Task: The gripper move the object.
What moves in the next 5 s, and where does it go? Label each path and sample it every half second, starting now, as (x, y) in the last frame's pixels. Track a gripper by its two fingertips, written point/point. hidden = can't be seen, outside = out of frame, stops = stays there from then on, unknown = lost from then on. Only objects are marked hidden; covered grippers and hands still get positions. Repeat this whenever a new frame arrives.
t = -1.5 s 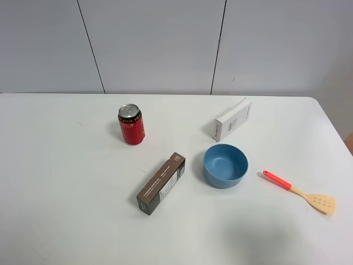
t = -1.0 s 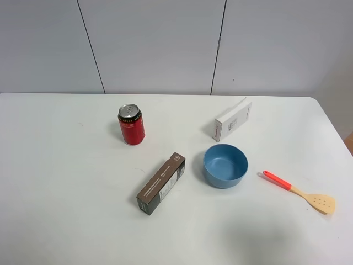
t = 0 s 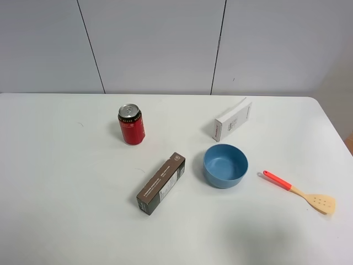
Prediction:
black robot gripper: outside outside outside outside outside (296, 92)/(346, 97) (274, 92)/(318, 100) (251, 92)/(289, 103) (235, 93)/(270, 107) (226, 93)/(258, 105) (230, 92)/(264, 95)

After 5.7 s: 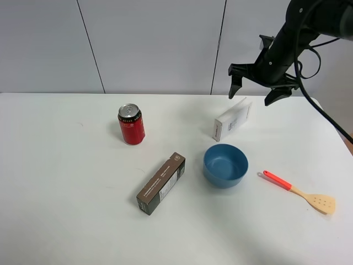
white carton box: (232, 119) (232, 119) (232, 119) (232, 119) (232, 120) (232, 122) (234, 119) (226, 99) (206, 79) (156, 94) (129, 105)
black robot gripper: (230, 98)/(266, 105) (223, 99)/(257, 109) (218, 102)/(250, 114) (218, 110)/(250, 120) (221, 117)/(246, 122) (226, 122)/(240, 121) (229, 119)/(242, 115) (220, 102)/(232, 97) (200, 86)/(211, 80) (153, 103)/(163, 95) (128, 115)/(136, 106)

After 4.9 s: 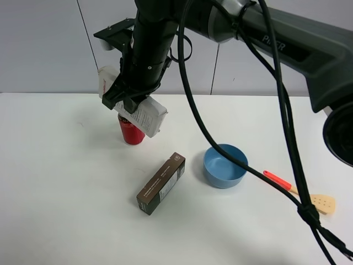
white carton box: (132, 102) (113, 121) (103, 147) (103, 155) (105, 158) (107, 165) stops
black robot gripper: (131, 112)/(139, 103) (114, 132)/(122, 123) (105, 158)/(111, 148) (105, 165)/(111, 155) (107, 168)/(113, 158) (103, 172)/(118, 154) (97, 176)/(122, 147) (86, 155)/(120, 124) outside outside outside

